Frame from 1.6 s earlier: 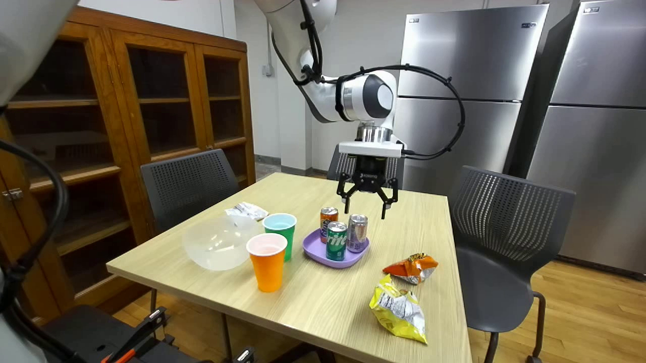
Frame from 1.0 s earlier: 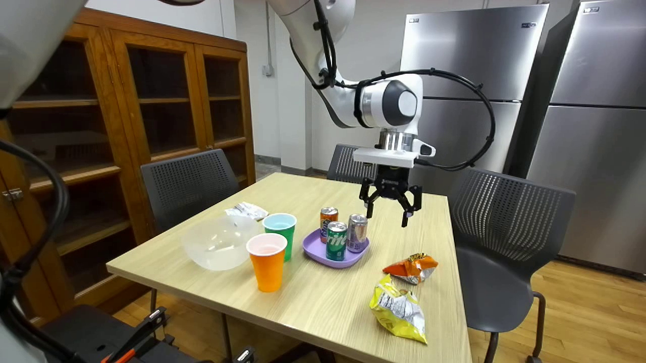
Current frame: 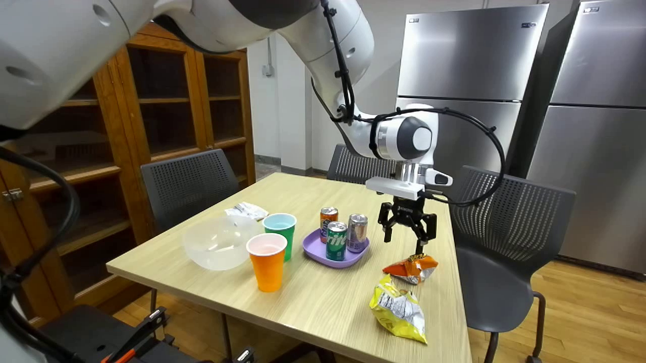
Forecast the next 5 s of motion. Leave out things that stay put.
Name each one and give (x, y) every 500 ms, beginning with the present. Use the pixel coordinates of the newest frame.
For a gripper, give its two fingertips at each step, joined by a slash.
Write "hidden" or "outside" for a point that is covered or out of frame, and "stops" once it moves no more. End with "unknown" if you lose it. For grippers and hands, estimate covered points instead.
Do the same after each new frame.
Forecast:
orange chip bag: (412, 268) (412, 268) (411, 267) (410, 265) (411, 258) (413, 242) (406, 219) (392, 198) (354, 189) (315, 185) (281, 188)
gripper: (419, 255)/(388, 244) (426, 260)/(396, 248) (422, 262)/(399, 252) (415, 258)/(409, 256) (414, 256)/(414, 256) (422, 235)/(421, 234) (420, 209)/(420, 209) (394, 190)/(394, 190) (354, 180)/(354, 180) (315, 175)/(315, 175) (278, 177)/(278, 177)

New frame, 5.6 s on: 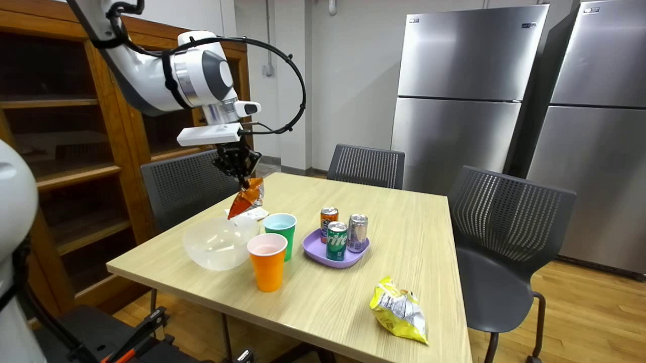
orange chip bag: (247, 198) (230, 211) (219, 221) (217, 230) (218, 237) (224, 239) stops
gripper: (247, 187)/(246, 187) (229, 201)/(228, 201) (218, 210)/(218, 210) (213, 224)/(213, 224) (216, 230)/(216, 230) (220, 234)/(220, 234) (231, 231)/(214, 233) (239, 214)/(208, 219) (238, 202)/(207, 208) (238, 203)/(207, 209) (234, 199)/(203, 206)

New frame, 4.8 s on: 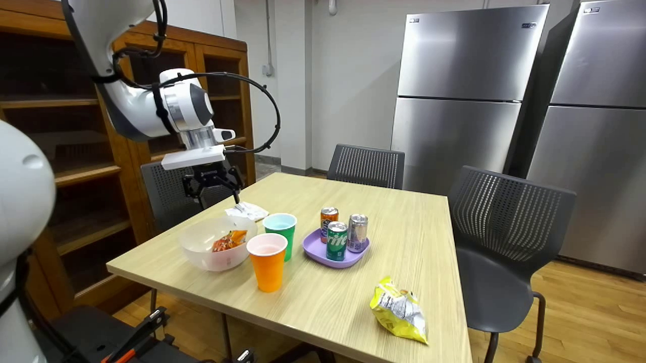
white snack bag: (246, 213) (246, 213) (246, 213) (246, 213) (246, 213) (246, 213) (247, 213) (246, 211) (241, 208) (235, 203) (228, 197)
gripper: (237, 201)/(206, 208) (233, 197)/(204, 204) (244, 196)/(217, 203) (252, 199)/(227, 207) (254, 200)/(230, 208) (254, 203)/(231, 210) (250, 204)/(234, 209) (243, 207)/(241, 207) (239, 205)/(238, 206) (232, 193)/(232, 193) (225, 179)/(224, 179)

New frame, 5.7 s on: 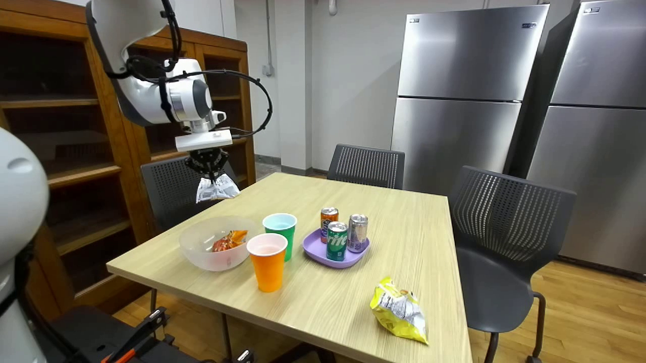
white snack bag: (217, 189) (216, 202) (215, 214) (217, 221) (219, 229) (220, 232) stops
gripper: (214, 181)/(214, 181) (215, 193)/(214, 193) (213, 206)/(213, 206) (217, 211)/(217, 211) (217, 220)/(216, 220) (216, 227)/(216, 227) (217, 225)/(211, 225) (225, 213)/(202, 217) (236, 197)/(204, 202) (257, 190)/(225, 195) (287, 194)/(254, 197)

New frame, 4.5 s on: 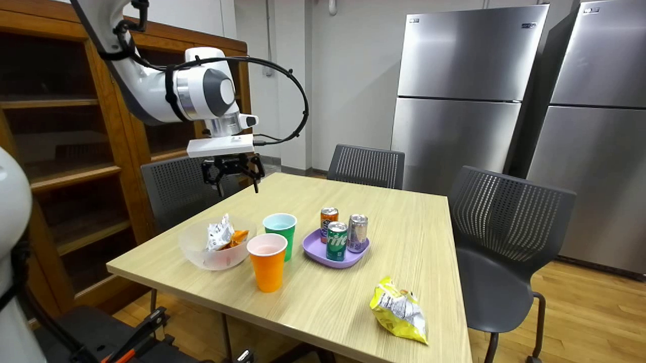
gripper: (256, 190)/(223, 195) (285, 194)/(252, 197) (317, 203)/(284, 201) (340, 215)/(308, 206) (359, 229)/(327, 215) (362, 235)/(330, 221) (363, 235)/(332, 220) (373, 238)/(344, 221) (397, 254)/(368, 235) (412, 276)/(382, 252) (417, 297)/(387, 269)

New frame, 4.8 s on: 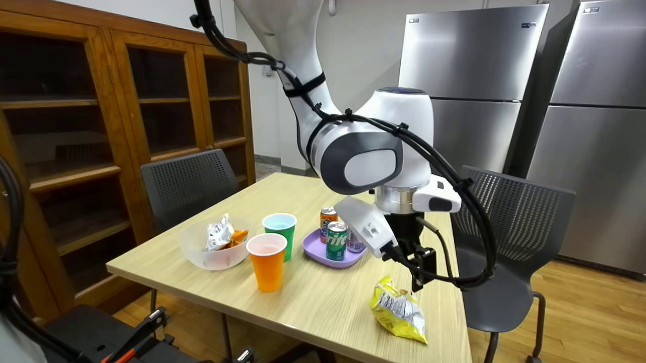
yellow chip bag: (399, 312) (399, 312) (399, 312) (399, 312) (400, 314) (399, 308) (395, 287) (374, 251) (350, 212) (318, 190) (286, 184)
gripper: (417, 289)/(387, 262) (416, 309)/(386, 279) (420, 316)/(390, 286) (414, 317)/(393, 294) (405, 309)/(401, 304) (403, 303)/(403, 303) (401, 280)/(400, 280) (385, 242)/(384, 242) (353, 203)/(353, 203) (320, 182)/(319, 182) (281, 175)/(280, 175)

